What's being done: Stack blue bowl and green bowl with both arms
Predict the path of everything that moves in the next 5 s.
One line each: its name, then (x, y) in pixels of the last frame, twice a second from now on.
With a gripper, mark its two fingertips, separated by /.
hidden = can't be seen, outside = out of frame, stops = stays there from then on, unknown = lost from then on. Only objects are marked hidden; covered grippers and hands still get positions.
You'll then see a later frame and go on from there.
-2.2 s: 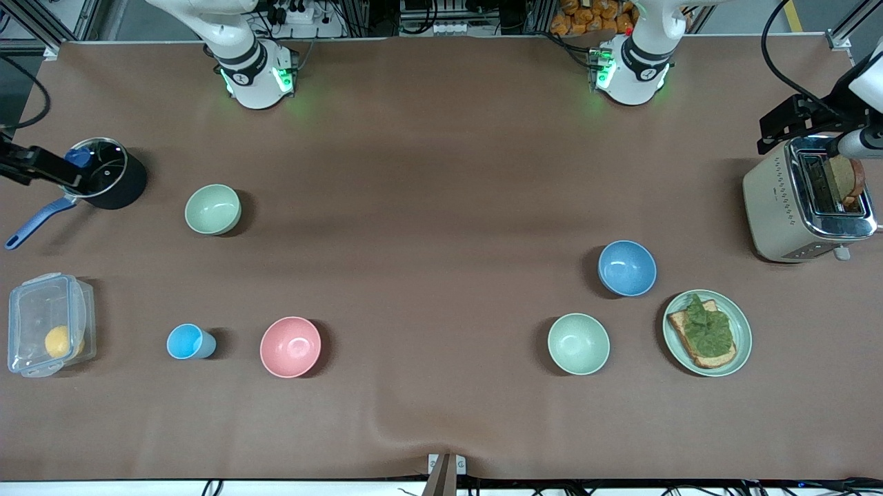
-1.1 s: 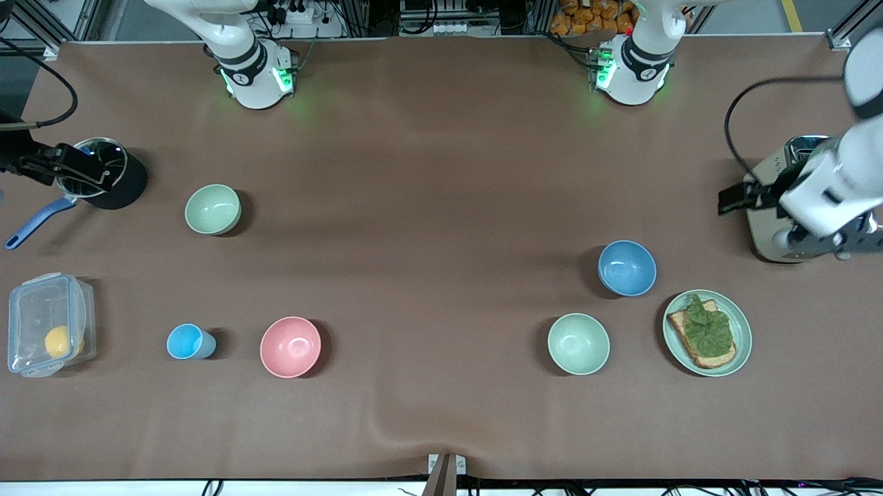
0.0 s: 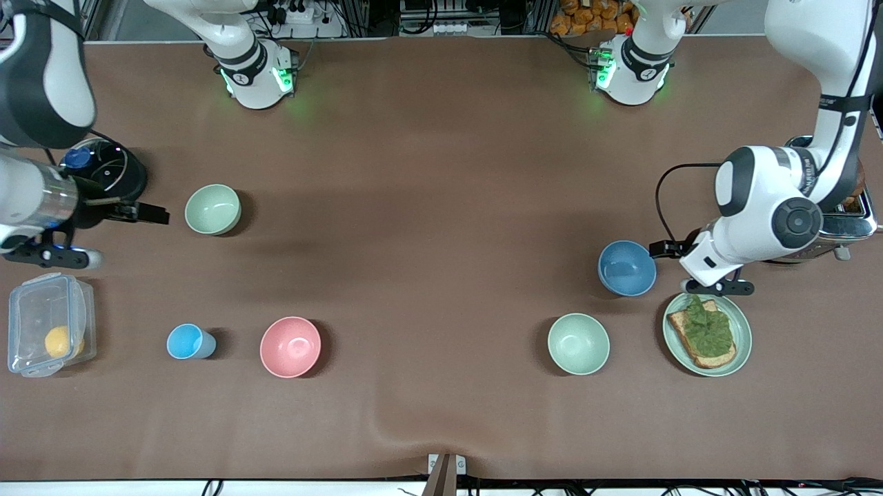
green bowl: (212, 209) (212, 209) (212, 209) (212, 209) (212, 209) (212, 209) (217, 206) (233, 202) (278, 201) (324, 200) (367, 203)
blue bowl: (626, 269) (626, 269) (626, 269) (629, 269) (634, 277) (648, 283) (652, 282) (647, 281) (633, 279) (618, 277) (608, 273)
robot's left gripper: (655, 256)/(694, 256) (647, 261)/(684, 261) (640, 270)/(676, 270) (646, 272)/(661, 272) (654, 277)/(657, 277) (674, 284)/(676, 284) (675, 281)/(677, 281) (673, 280)/(675, 280) (662, 279)/(664, 279) (636, 276)/(638, 275) (633, 275)/(635, 275)
robot's right gripper: (119, 214)/(166, 219) (163, 209)/(204, 211) (154, 210)/(192, 209) (160, 214)/(192, 210) (165, 215)/(190, 213) (179, 215)/(195, 214) (193, 212)/(195, 212) (208, 206)/(209, 205) (246, 200)/(248, 200) (292, 196)/(293, 197) (348, 196)/(350, 196)

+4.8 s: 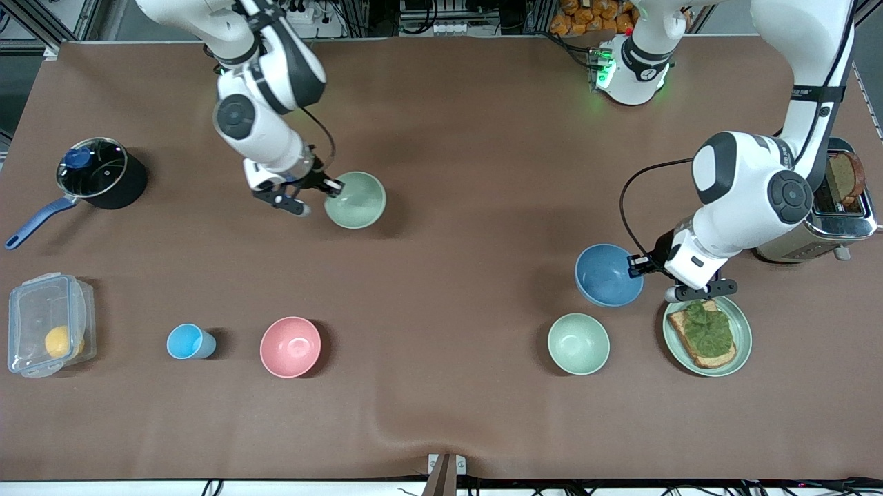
green bowl: (355, 200) (394, 209) (430, 218) (443, 219) stops
blue bowl: (608, 276) (607, 269) (604, 262) (582, 251) (572, 249) (531, 239) (490, 224) (459, 218) (449, 218) (445, 219) (442, 220)
robot's left gripper: (631, 275)/(633, 274) (629, 272)/(631, 272) (627, 261)/(629, 260) (604, 251)/(606, 251) (594, 249)/(596, 249) (557, 238)/(559, 238) (508, 217)/(510, 217) (484, 215)/(486, 214) (470, 214)/(472, 213) (461, 213)/(463, 212) (459, 215)/(465, 214)
robot's right gripper: (332, 193)/(333, 194) (380, 202)/(382, 202) (412, 208)/(413, 208) (424, 208)/(425, 209) (421, 209)/(433, 220) (400, 202)/(417, 232) (395, 206)/(403, 239) (408, 212)/(411, 246) stops

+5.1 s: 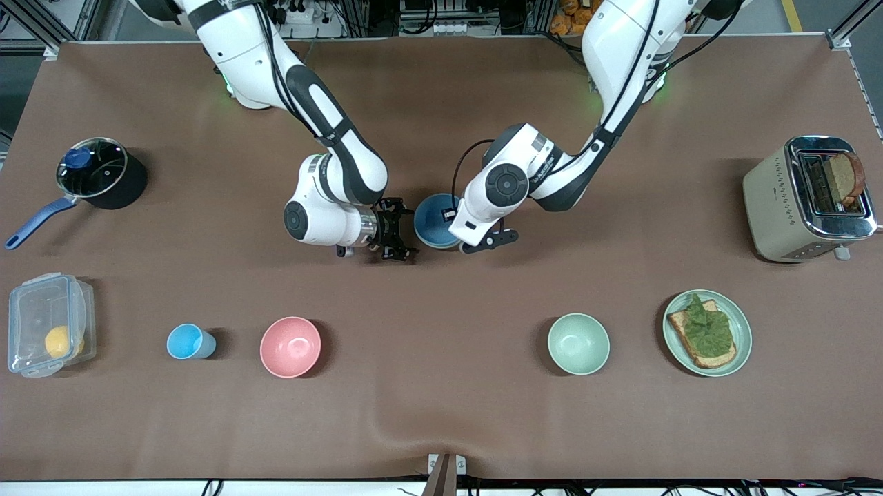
robot's left gripper: (458, 216)/(466, 214) (449, 227)/(482, 218) (508, 271)/(547, 257) (591, 309)/(633, 294) (625, 287)/(672, 277) (683, 209)/(736, 203) (697, 186)/(753, 184) (720, 173)/(779, 175) (752, 165)/(812, 166) (752, 164)/(812, 166) (746, 162)/(805, 164)
robot's right gripper: (411, 213)/(413, 247) (404, 206)/(411, 239) (346, 194)/(363, 226) (284, 185)/(311, 213) (217, 185)/(252, 205) (136, 195)/(173, 205) (81, 210)/(125, 214) (97, 211)/(143, 216) (104, 206)/(151, 211) stops

